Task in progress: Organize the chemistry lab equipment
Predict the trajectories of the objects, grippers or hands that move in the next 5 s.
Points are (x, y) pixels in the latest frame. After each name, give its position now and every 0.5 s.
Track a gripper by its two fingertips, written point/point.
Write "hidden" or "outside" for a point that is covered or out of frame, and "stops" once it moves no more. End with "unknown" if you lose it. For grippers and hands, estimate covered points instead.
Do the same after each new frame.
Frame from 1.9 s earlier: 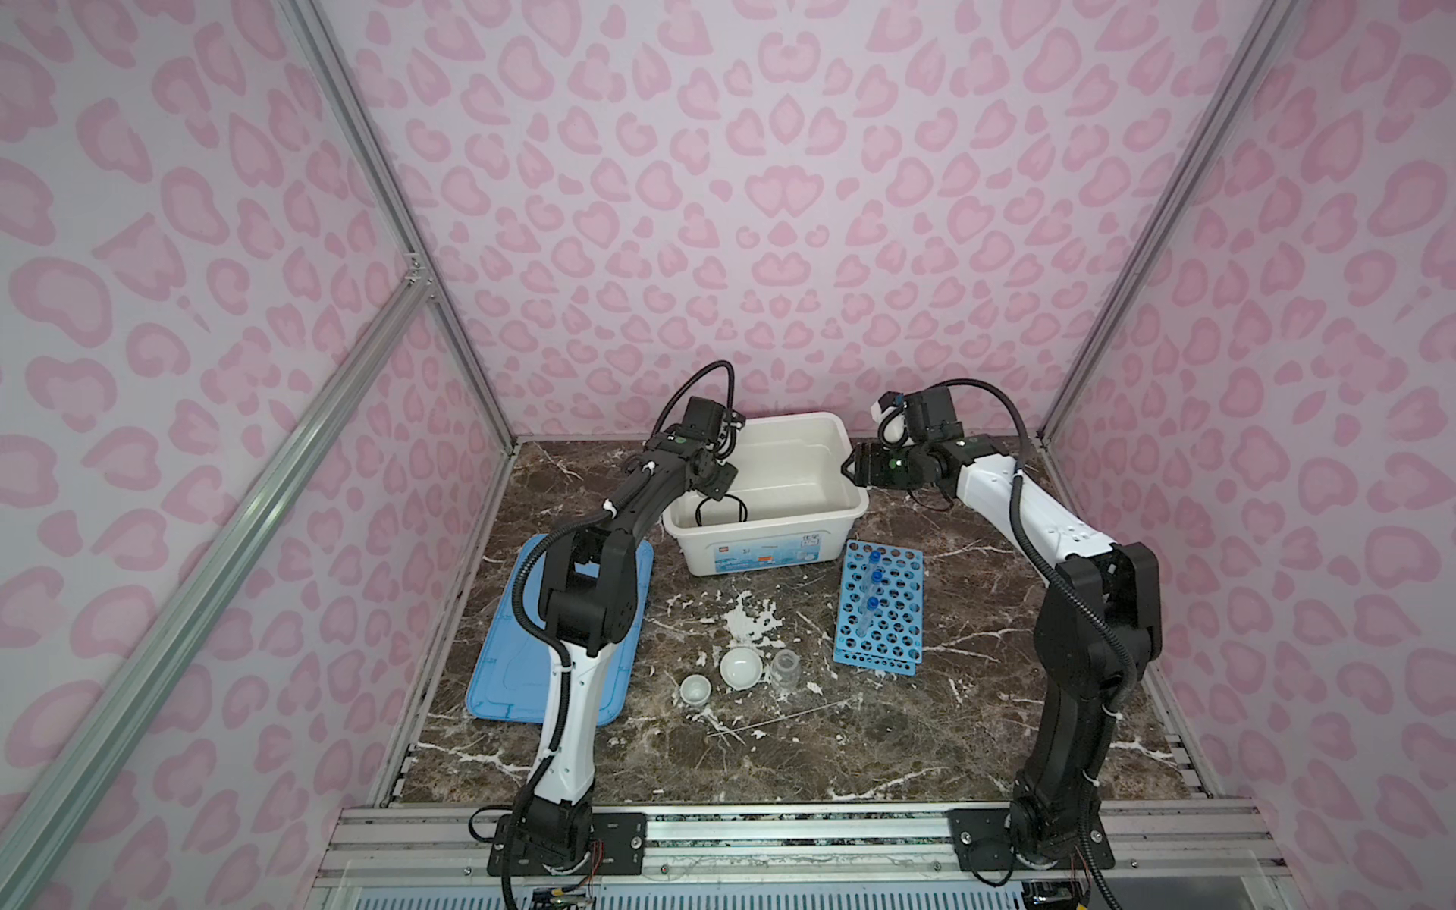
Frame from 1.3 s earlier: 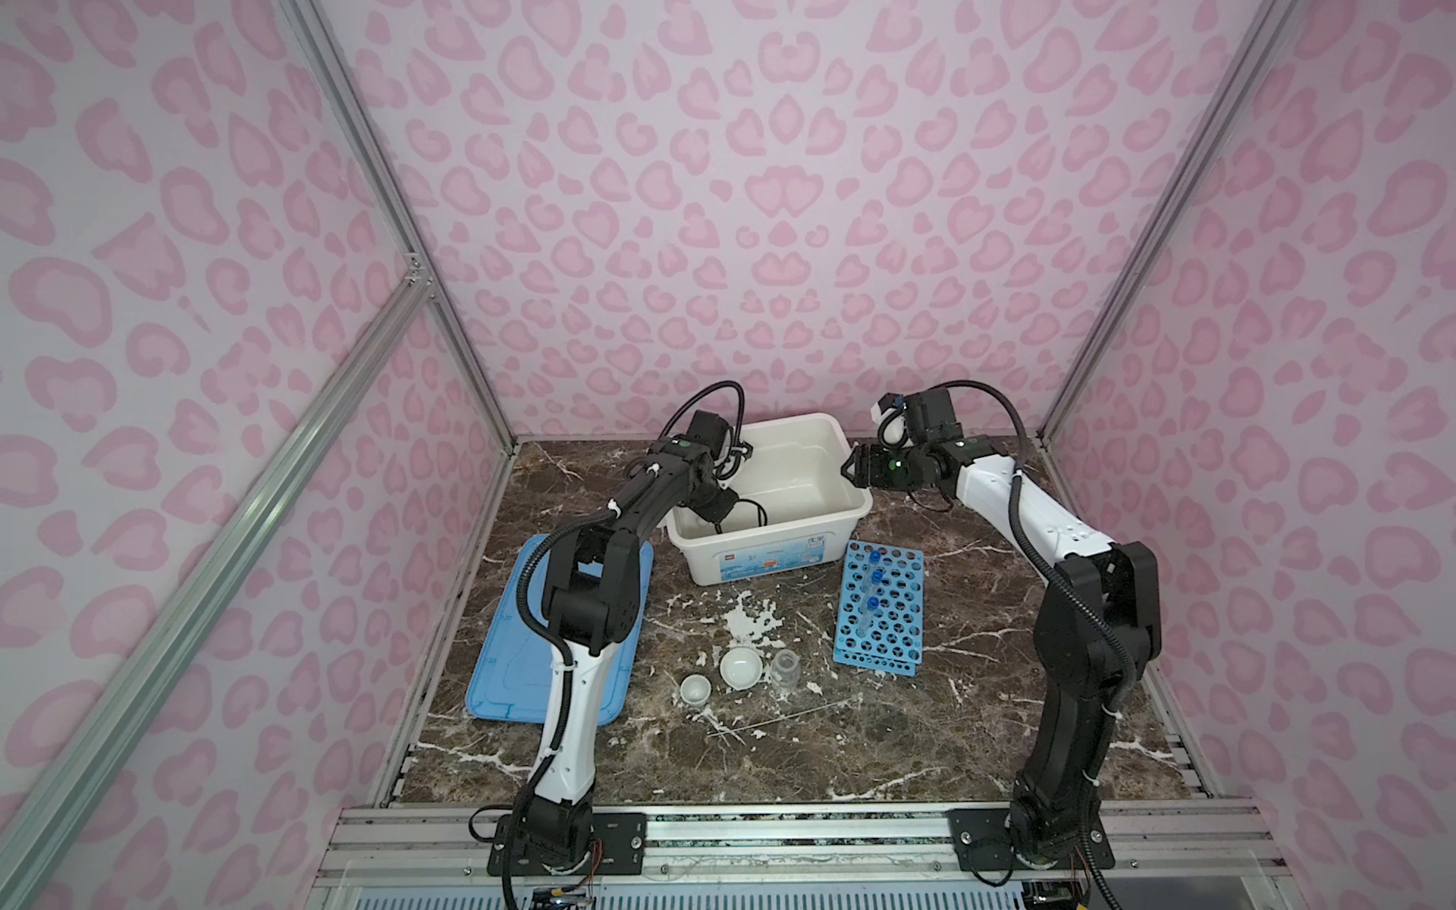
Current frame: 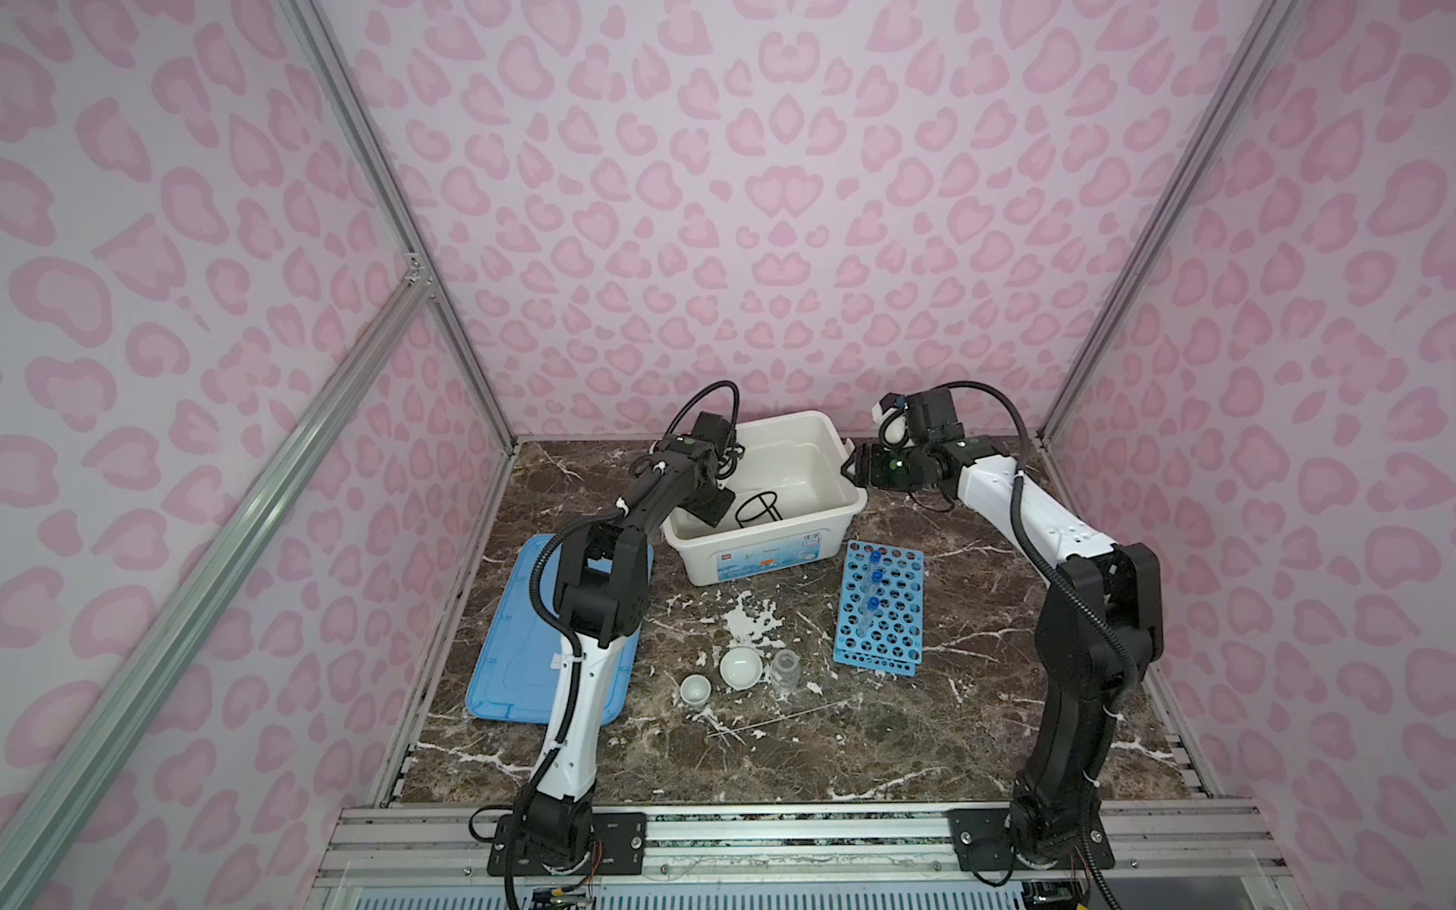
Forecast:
robot's left gripper: (697, 505)/(718, 518) (698, 491)/(724, 506) (696, 467)/(732, 483) (680, 463)/(732, 481) (661, 537)/(718, 558) (660, 636)/(720, 650) (671, 671)/(728, 682) (674, 684)/(721, 693) (680, 686)/(715, 692) (683, 686)/(711, 691) (698, 630)/(727, 633)
robot's right gripper: (843, 470)/(873, 473) (844, 471)/(873, 474) (845, 469)/(874, 472) (849, 466)/(878, 470) (850, 467)/(879, 471) (852, 465)/(882, 469) (854, 468)/(883, 471) (854, 468)/(883, 471) (855, 470)/(884, 473) (859, 468)/(888, 472) (875, 445)/(903, 450)

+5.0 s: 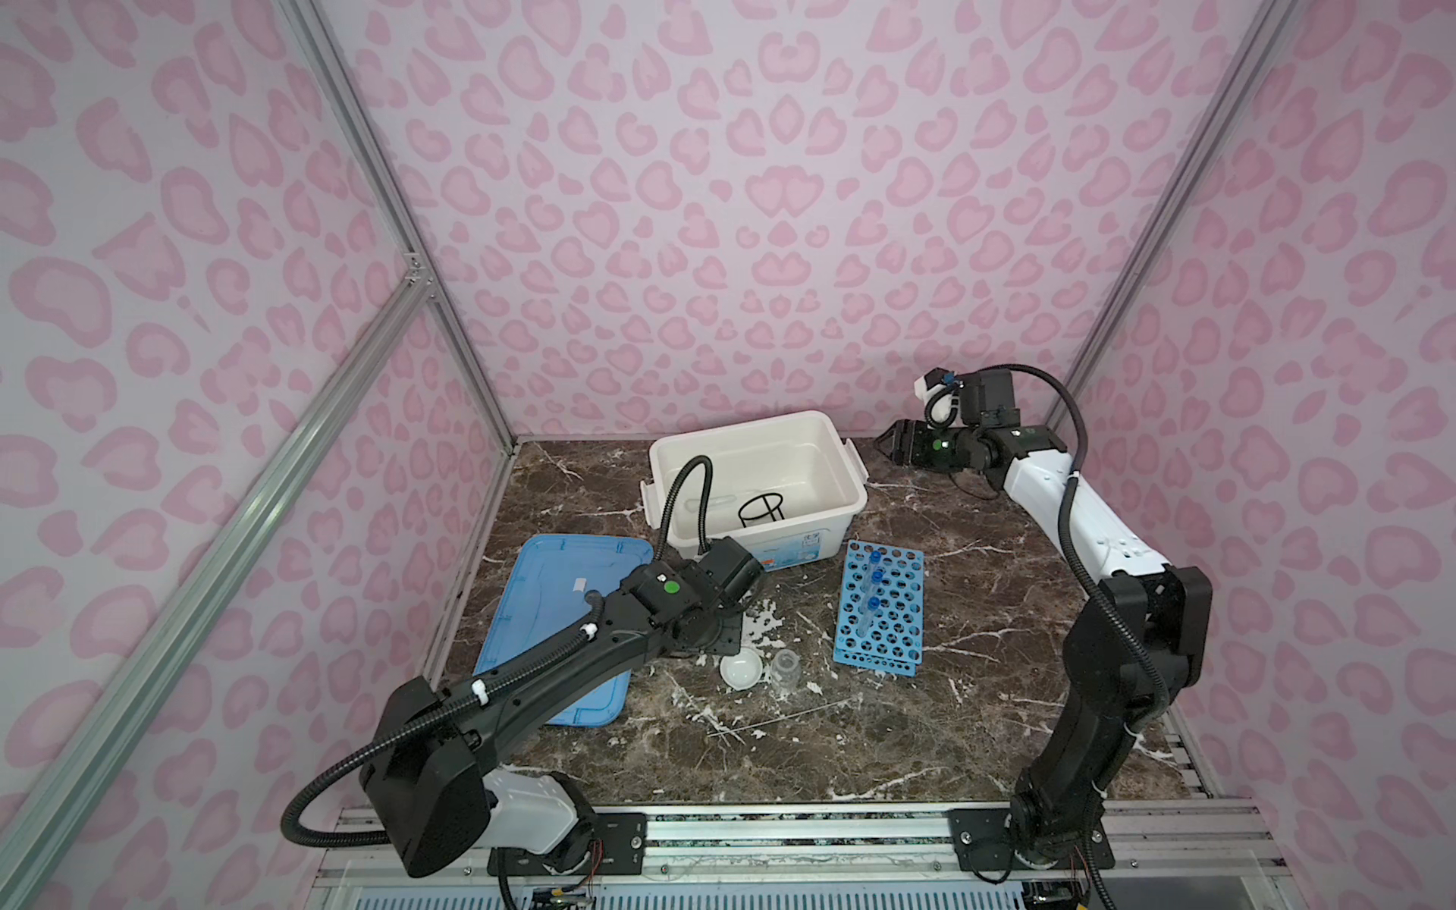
robot's left gripper: (698, 630)/(727, 633) (683, 554)/(714, 550) (685, 478)/(713, 475) (698, 499)/(723, 499) (712, 515)/(736, 516) (715, 529)/(738, 532) (714, 538)/(737, 540) (715, 546)/(738, 548) (715, 548)/(738, 550) (709, 551)/(739, 554) (702, 548)/(742, 553)
robot's right gripper: (875, 445)/(903, 451) (865, 443)/(888, 450) (867, 461)/(888, 468) (866, 471)/(891, 478) (866, 472)/(891, 479) (865, 480)/(890, 487) stops

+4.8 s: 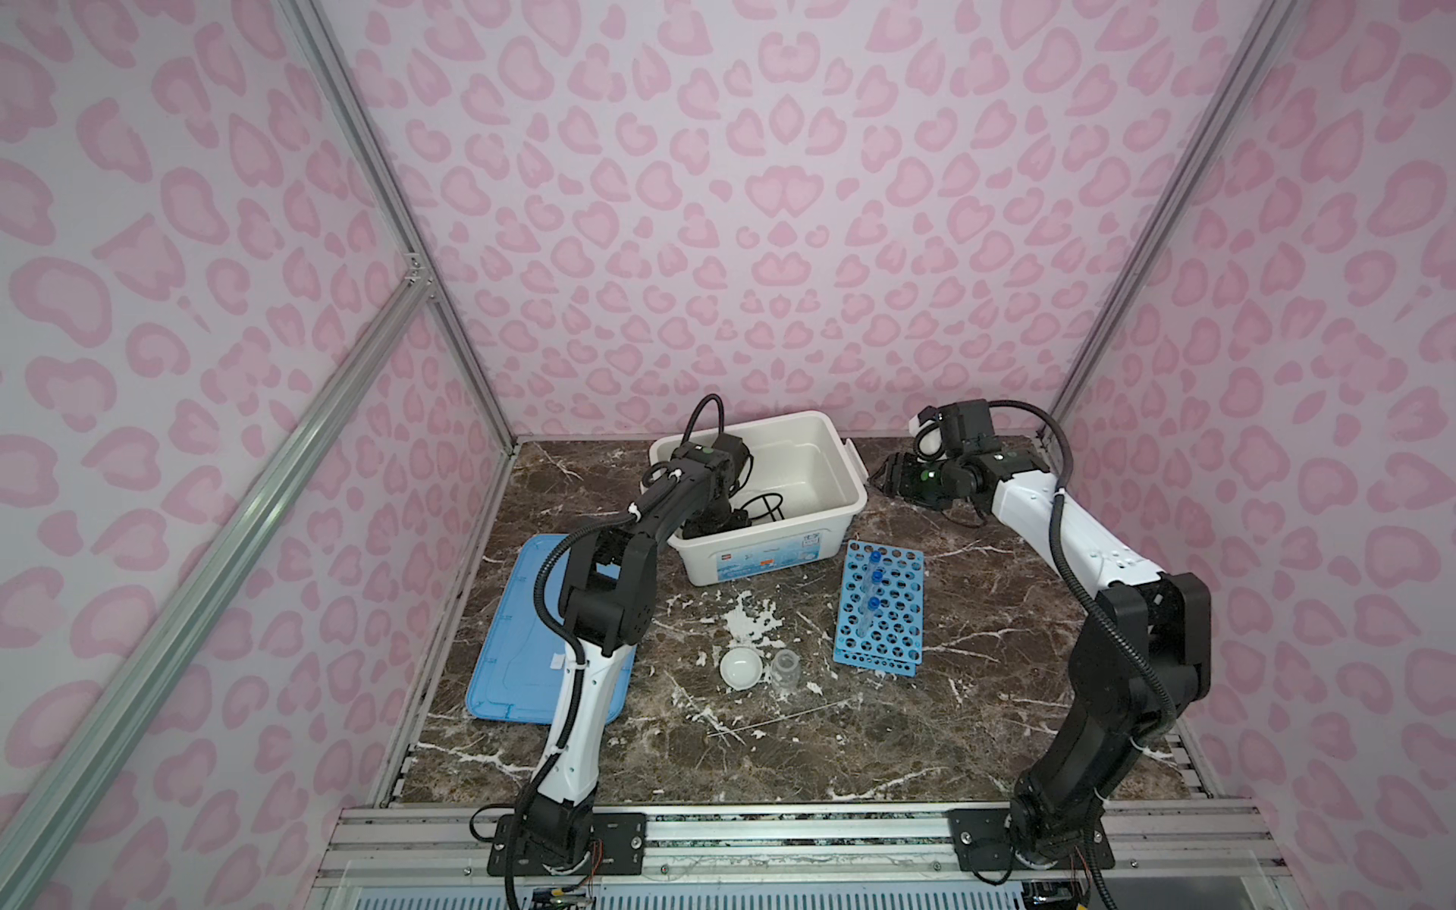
robot's left gripper: (706, 551)/(740, 554) (695, 542)/(745, 547) (695, 512)/(748, 515) (695, 499)/(753, 505) (723, 572)/(784, 588) (755, 619)/(815, 641) (763, 641)/(814, 661) (763, 655)/(805, 672) (768, 655)/(804, 670) stops
robot's right gripper: (871, 482)/(899, 490) (871, 477)/(899, 485) (872, 474)/(900, 482) (878, 474)/(908, 483) (895, 494)/(925, 504) (905, 509)/(936, 519) (912, 521)/(944, 531) stops

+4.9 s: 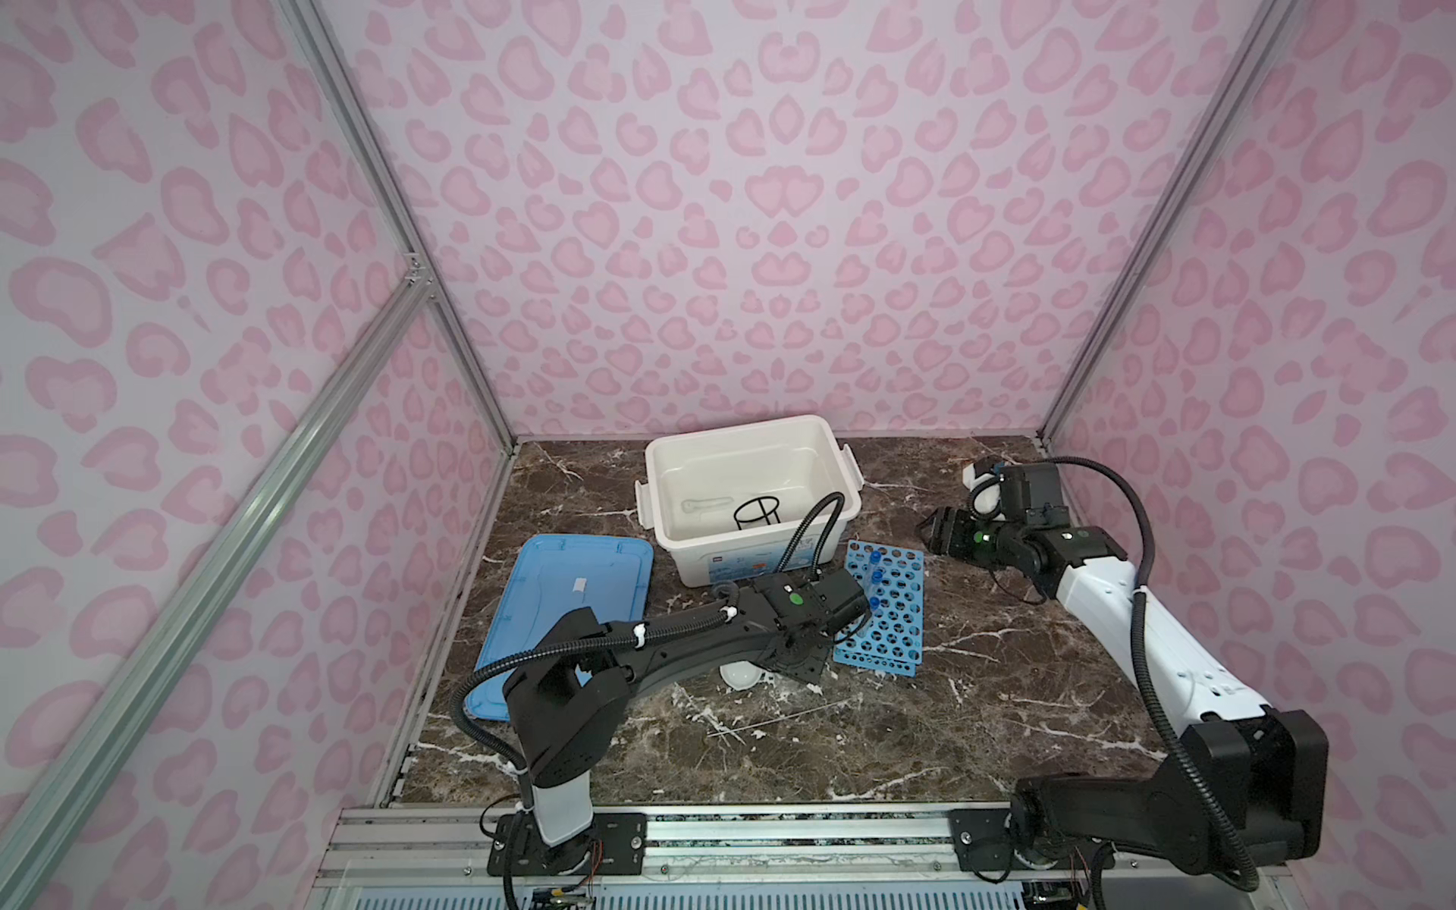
robot's left gripper: (779, 654)/(800, 663) (776, 654)/(801, 665) (780, 654)/(800, 662) (768, 616)/(789, 624) (741, 533)/(763, 538) (730, 470)/(751, 473) (746, 474)/(764, 479) (752, 495)/(770, 500) (756, 498)/(774, 503) (778, 499)/(795, 503) (796, 507)/(813, 511)
robot's right gripper: (918, 530)/(950, 540) (919, 531)/(951, 541) (919, 532)/(952, 542) (917, 526)/(948, 537) (902, 503)/(931, 514) (870, 480)/(899, 489) (857, 472)/(886, 480) stops

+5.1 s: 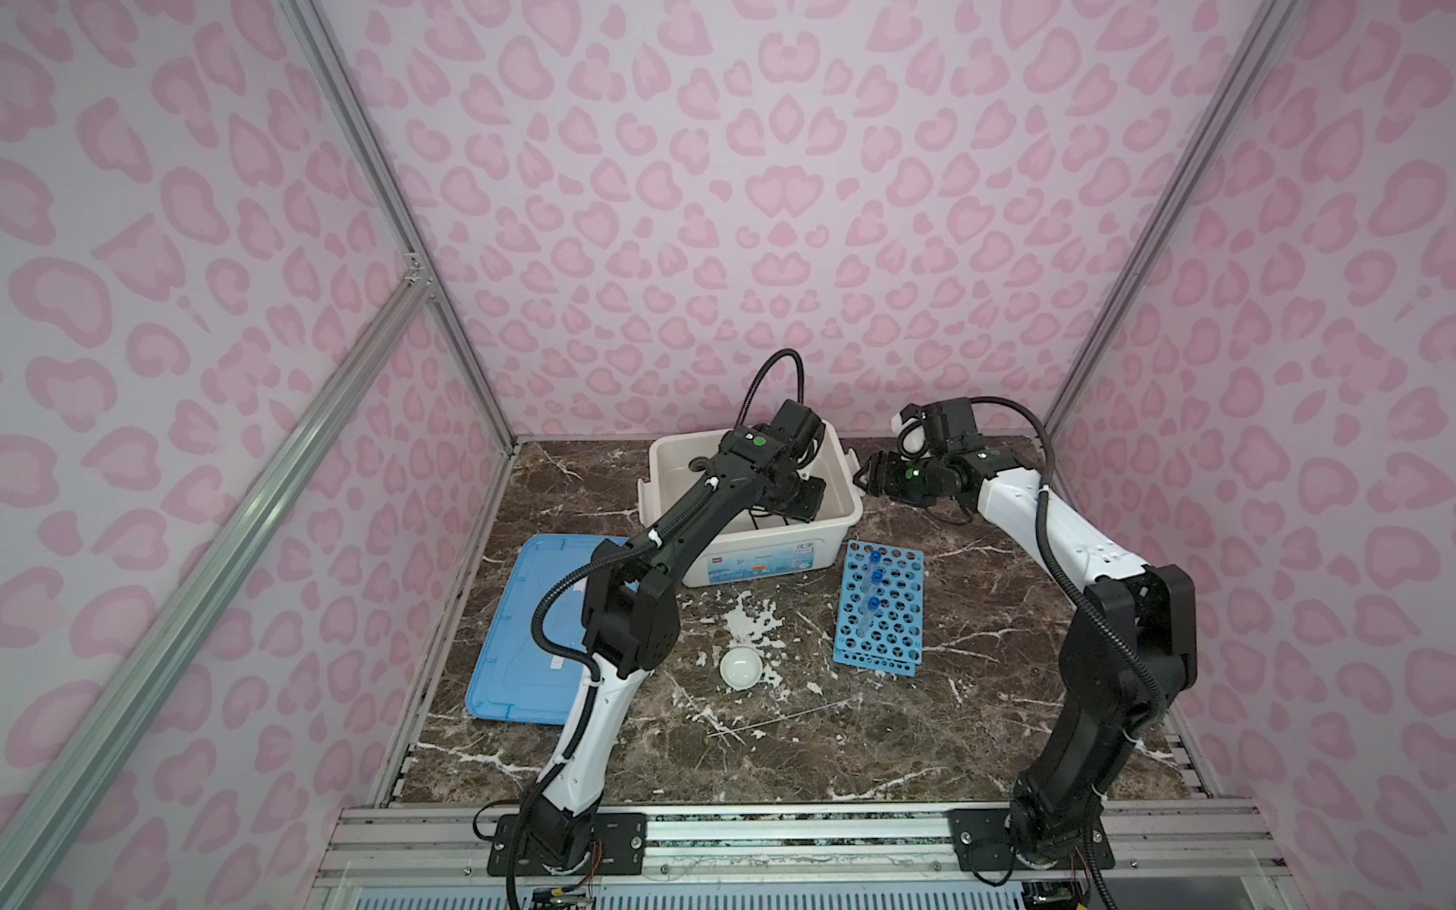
robot's left gripper: (798, 508)/(816, 513) (804, 520)/(821, 525) (806, 524)/(823, 528) (798, 513)/(815, 516) (804, 521)/(821, 522) (805, 529)/(822, 530) (805, 531)/(826, 533) (801, 533)/(834, 534) (792, 519)/(842, 523) (772, 486)/(827, 492) (722, 518)/(783, 528)

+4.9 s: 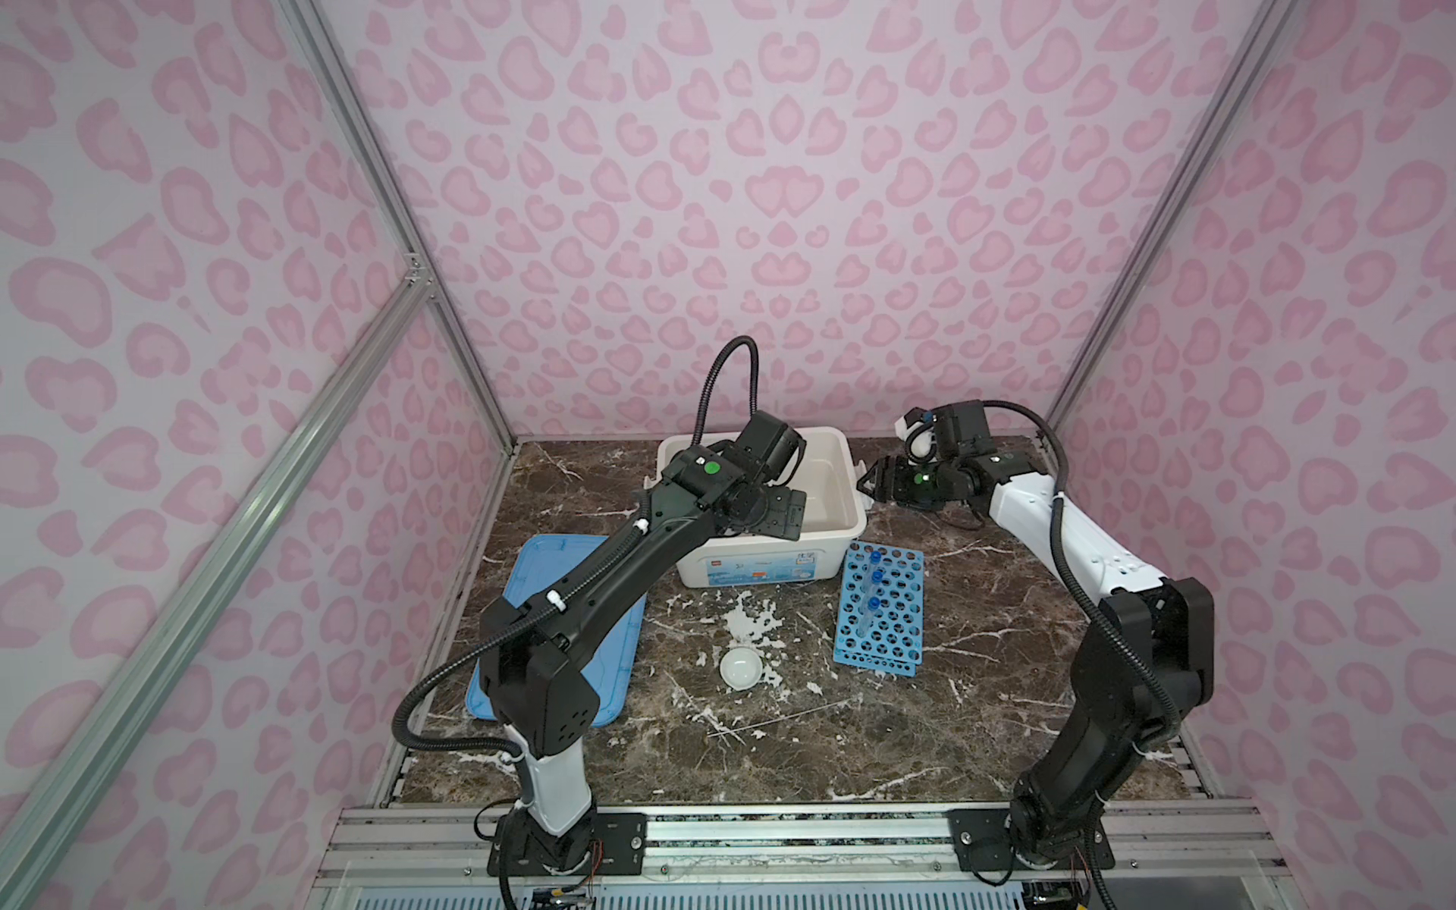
robot's left gripper: (731, 507)/(791, 517) (705, 597)/(767, 607) (710, 641)/(769, 651) (711, 653)/(769, 660) (717, 659)/(776, 664) (712, 670)/(771, 673) stops
robot's right gripper: (858, 486)/(886, 493) (873, 492)/(905, 500) (889, 514)/(921, 522) (891, 521)/(924, 528) (895, 523)/(928, 530) stops

